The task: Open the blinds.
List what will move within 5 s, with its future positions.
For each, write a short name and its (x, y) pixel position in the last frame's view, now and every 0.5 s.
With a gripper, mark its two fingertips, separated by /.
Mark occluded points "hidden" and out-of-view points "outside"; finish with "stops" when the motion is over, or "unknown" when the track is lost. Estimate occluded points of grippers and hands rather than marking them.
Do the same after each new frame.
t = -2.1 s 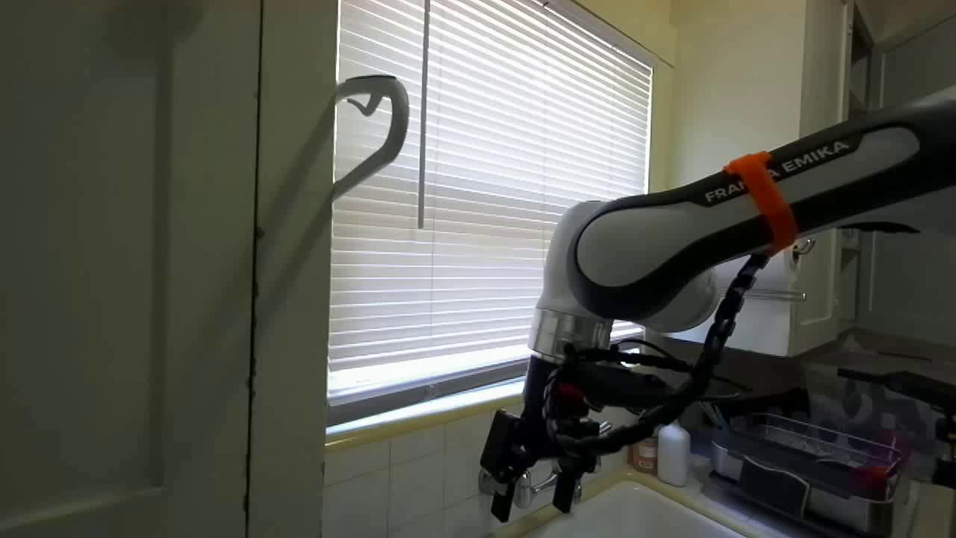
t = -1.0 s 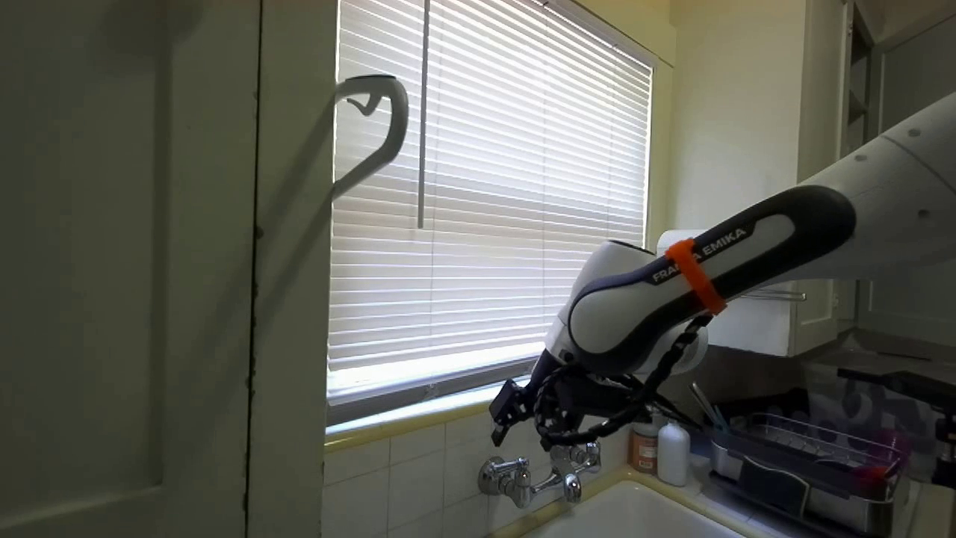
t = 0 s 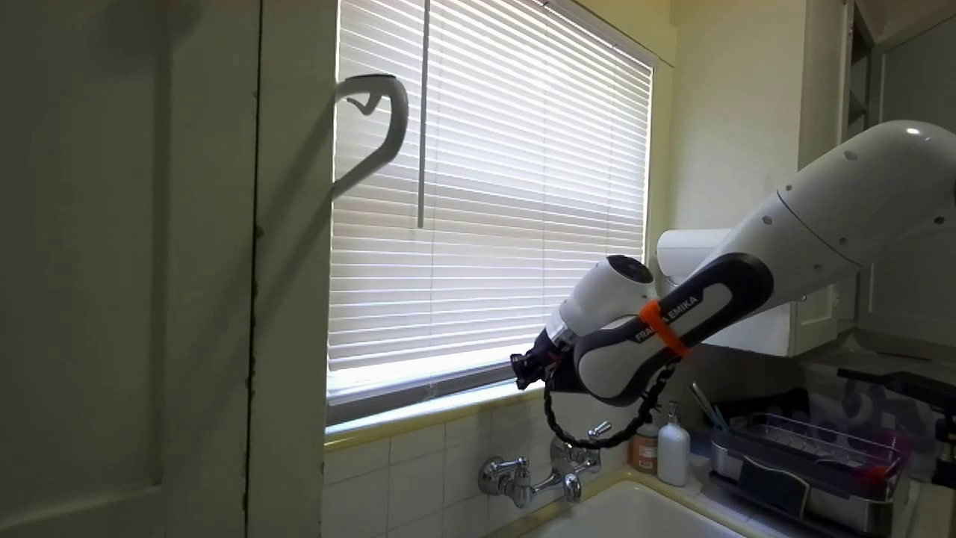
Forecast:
white window blinds: (484, 202) (484, 202) (484, 202) (484, 202) (484, 202) (484, 202) (484, 203) (484, 203) (484, 202) (484, 185) (484, 167)
gripper: (521, 386)/(520, 386) (523, 381)/(523, 381) (523, 381)/(523, 381) (523, 375)/(523, 375) (521, 384)/(521, 384) (519, 386)/(519, 386) (516, 384)/(516, 384) (516, 384)/(515, 384) (515, 382)/(515, 382) (514, 351)/(514, 351) (514, 319)/(513, 319)

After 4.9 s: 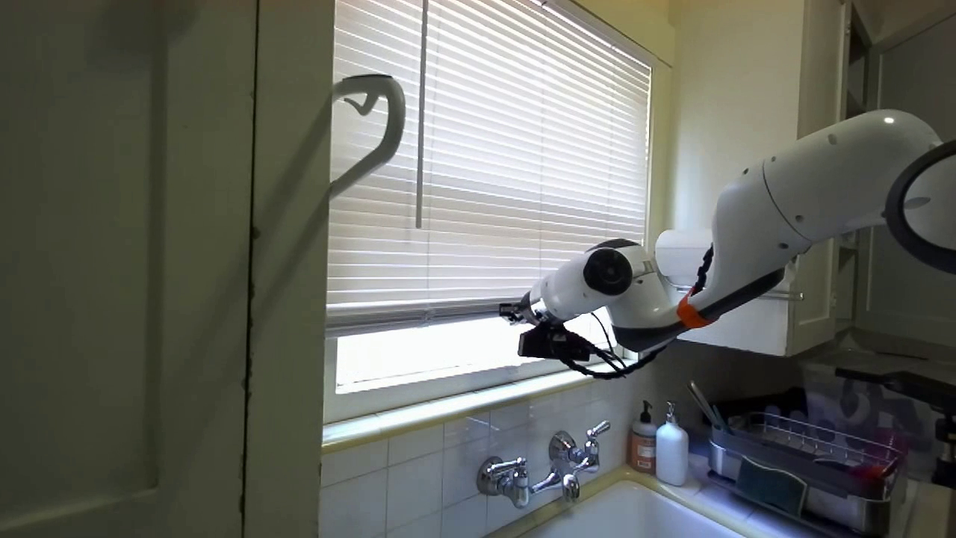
white window blinds: (484, 169) (484, 162) (484, 156) (484, 148) (484, 137) (484, 128) stops
gripper: (513, 322)/(513, 322) (514, 308)/(514, 308) (515, 293)/(515, 293) (514, 279)/(513, 279) (513, 259)/(513, 259) (514, 240)/(513, 240) (514, 232)/(514, 232) (514, 239)/(514, 239) (511, 253)/(511, 252) (513, 298)/(512, 298) (554, 314)/(548, 315)

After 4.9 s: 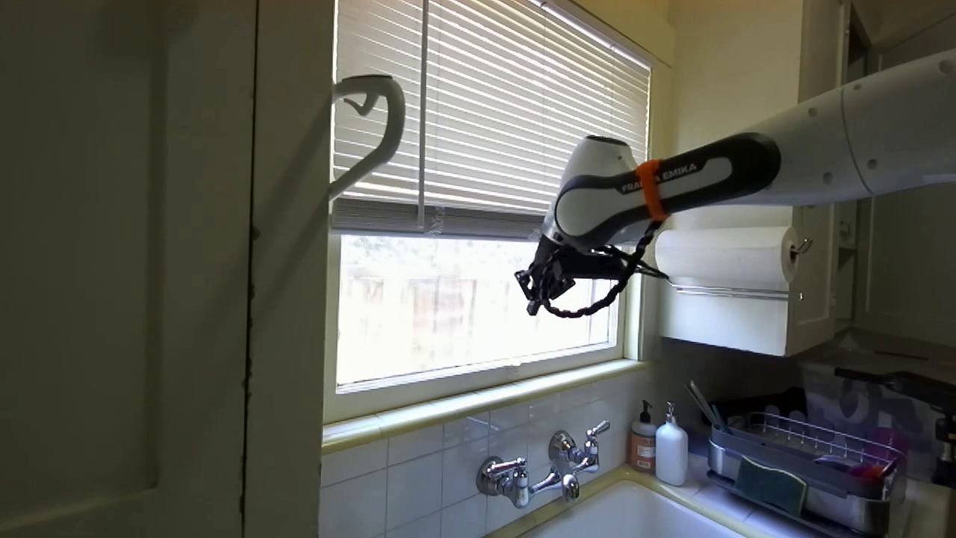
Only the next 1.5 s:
gripper: (534, 313)/(533, 313) (613, 311)/(592, 314) (656, 286)/(628, 286) (658, 284)/(631, 283)

